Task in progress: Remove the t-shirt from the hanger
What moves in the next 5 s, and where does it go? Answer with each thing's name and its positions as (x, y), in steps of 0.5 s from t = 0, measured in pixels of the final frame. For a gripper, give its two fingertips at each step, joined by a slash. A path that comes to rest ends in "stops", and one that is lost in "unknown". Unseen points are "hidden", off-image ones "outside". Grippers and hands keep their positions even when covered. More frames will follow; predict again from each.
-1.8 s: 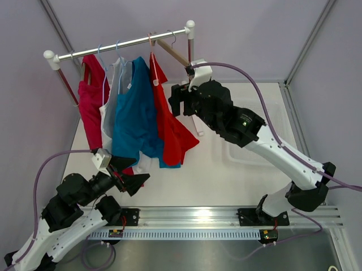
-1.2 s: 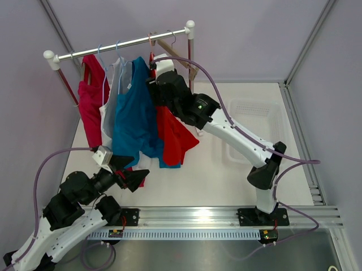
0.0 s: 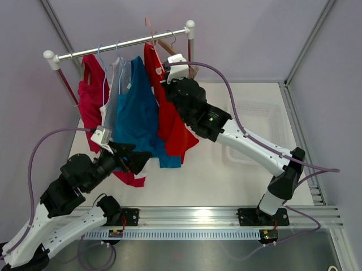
red t-shirt: (169, 113) (175, 124) (184, 143) (183, 143) (179, 138) (172, 135) (168, 131) (162, 123) (162, 127) (169, 138) (207, 126)
pink wire hanger: (158, 62) (167, 88) (175, 115) (174, 119) (168, 119) (157, 114) (155, 115) (147, 132) (142, 152) (145, 167) (153, 175)
robot's left gripper: (135, 145)/(151, 152) (147, 133)/(159, 136) (171, 121)/(182, 122) (179, 111)/(187, 111) (170, 113)/(170, 113) (161, 109)/(161, 109) (160, 103)/(160, 103) (154, 101)/(154, 101) (146, 132)/(146, 132) (152, 151)/(152, 151) (150, 177)/(150, 177)
robot's right gripper: (168, 79)/(168, 79) (180, 106)/(180, 106) (189, 133)/(189, 133) (191, 138)/(191, 138) (169, 158)/(186, 146) (167, 186)/(177, 175) (172, 186)/(172, 186) (172, 175)/(172, 175) (167, 161)/(185, 146) (162, 136)/(167, 132) (207, 104)/(207, 104)

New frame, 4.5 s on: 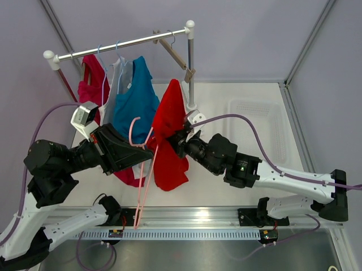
red t-shirt: (169, 138) (210, 125) (240, 107) (254, 102) (249, 131) (251, 139) stops
pink wire hanger: (145, 168) (153, 175) (156, 175) (154, 171) (156, 162) (160, 149) (163, 137) (160, 125) (156, 110) (157, 93) (154, 76)
robot's left gripper: (152, 153)/(152, 153) (151, 177)/(151, 178) (157, 180)/(157, 180) (157, 170)/(157, 170) (156, 161)/(156, 161) (164, 145)/(164, 145) (165, 122)/(165, 122) (164, 119)/(164, 119) (152, 121)/(161, 121) (120, 141)/(135, 148) (131, 168)/(143, 177)
robot's right gripper: (165, 133)/(166, 132) (210, 101)/(210, 101) (282, 50)/(282, 50) (262, 75)/(262, 75) (263, 124)/(267, 127) (247, 109)/(262, 114) (171, 158)/(185, 146) (163, 155)/(173, 148) (169, 148)/(169, 148) (170, 123)/(170, 123) (157, 95)/(157, 95)

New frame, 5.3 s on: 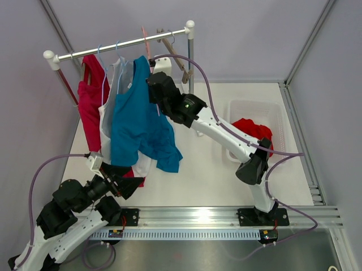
pink wire hanger: (152, 71) (154, 71) (155, 73) (157, 75) (156, 77) (155, 77) (154, 76) (156, 75) (155, 77) (158, 77) (158, 74)
teal t-shirt: (142, 120) (142, 120) (142, 120) (142, 120) (146, 118) (146, 115) (138, 106) (147, 118) (157, 141) (159, 143) (152, 139)
light blue wire hanger: (124, 80) (124, 80) (124, 80) (124, 80) (127, 80) (124, 81) (124, 73) (135, 91) (144, 119) (144, 124) (140, 118)
robot's left gripper: (131, 168)/(143, 178) (131, 168)/(143, 178) (129, 167)/(141, 177) (128, 166)/(140, 177) (128, 167)/(141, 177) (125, 164)/(139, 173) (118, 160)/(133, 165) (120, 150)/(134, 154) (141, 131)/(156, 132) (156, 124)/(157, 124) (151, 124)/(151, 124)
robot's right gripper: (154, 88)/(154, 88) (156, 89)/(157, 89) (150, 93)/(167, 89) (109, 101)/(129, 93) (122, 109)/(133, 104) (136, 109)/(136, 109) (135, 99)/(135, 99) (148, 119)/(148, 119) (158, 149)/(158, 149) (160, 154)/(160, 154) (154, 170)/(171, 158)

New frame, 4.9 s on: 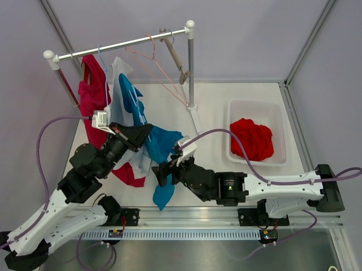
teal t-shirt: (152, 139) (153, 137) (153, 135) (147, 127) (152, 131) (159, 137) (175, 135) (213, 124) (261, 69) (253, 106) (251, 128)
light blue wire hanger: (141, 117) (138, 119) (136, 119) (126, 127) (129, 146) (134, 167) (113, 179) (117, 155) (126, 154) (131, 155) (136, 151)
robot's left gripper: (151, 124)/(151, 124) (146, 123)/(146, 123) (144, 116)/(144, 116) (129, 121)/(129, 121) (136, 140)/(136, 141) (141, 171)/(141, 171) (105, 204)/(104, 205) (115, 172)/(115, 172) (127, 167)/(127, 167) (132, 166)/(132, 166) (136, 160)/(137, 160)
robot's right gripper: (153, 167)/(171, 156) (165, 177)/(166, 177) (167, 188)/(167, 188) (171, 180)/(171, 180) (154, 166)/(174, 151) (151, 132)/(160, 124) (177, 116)/(177, 116) (217, 83)/(217, 83) (284, 28)/(284, 28) (262, 78)/(262, 78) (259, 138)/(259, 138)

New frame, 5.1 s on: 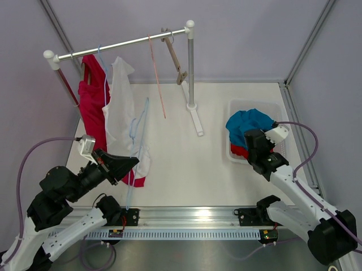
light blue wire hanger: (136, 150) (138, 143) (144, 134) (145, 124) (133, 114) (135, 107) (138, 92) (140, 79) (140, 78) (141, 79) (145, 79)
robot's left gripper: (138, 158)/(138, 158) (138, 149)/(138, 149) (145, 134)/(145, 134) (150, 123)/(150, 123) (145, 121)/(145, 121) (128, 124)/(140, 125) (115, 142)/(127, 149) (124, 156)/(138, 164) (125, 157)/(139, 165) (124, 157)/(139, 165) (114, 156)/(126, 168)
robot's right gripper: (258, 140)/(260, 142) (258, 125)/(272, 135) (194, 139)/(205, 134) (145, 154)/(158, 144) (147, 149)/(150, 147) (152, 143)/(152, 143) (150, 123)/(150, 123) (145, 101)/(145, 101) (145, 100)/(145, 100) (138, 108)/(158, 103) (102, 112)/(120, 102)

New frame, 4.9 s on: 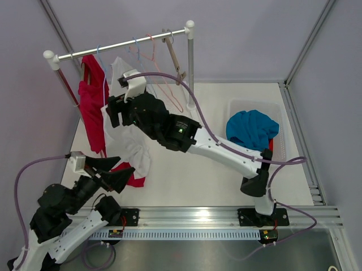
white t-shirt: (124, 120) (124, 120) (126, 118) (124, 114) (126, 115) (131, 116) (136, 121) (139, 125) (146, 123) (144, 119) (148, 129)
light blue wire hanger: (107, 84) (108, 83) (110, 82) (110, 79) (121, 93) (135, 106) (142, 115) (137, 111) (136, 115) (118, 138) (117, 161)
robot's left gripper: (120, 157)/(133, 167) (97, 157)/(105, 175) (101, 156)/(111, 172) (94, 151)/(102, 156) (110, 142)/(120, 145) (134, 123)/(144, 123) (161, 119)/(161, 119) (153, 118)/(153, 118) (151, 109)/(151, 109) (134, 139)/(134, 139) (134, 169)/(134, 169)
robot's right gripper: (107, 110)/(126, 101) (99, 114)/(115, 106) (120, 115)/(121, 114) (122, 107)/(122, 107) (133, 120)/(133, 120) (149, 140)/(149, 140) (156, 152)/(158, 151) (160, 175)/(166, 170) (158, 186)/(158, 186) (146, 176)/(166, 162) (135, 147)/(154, 131)

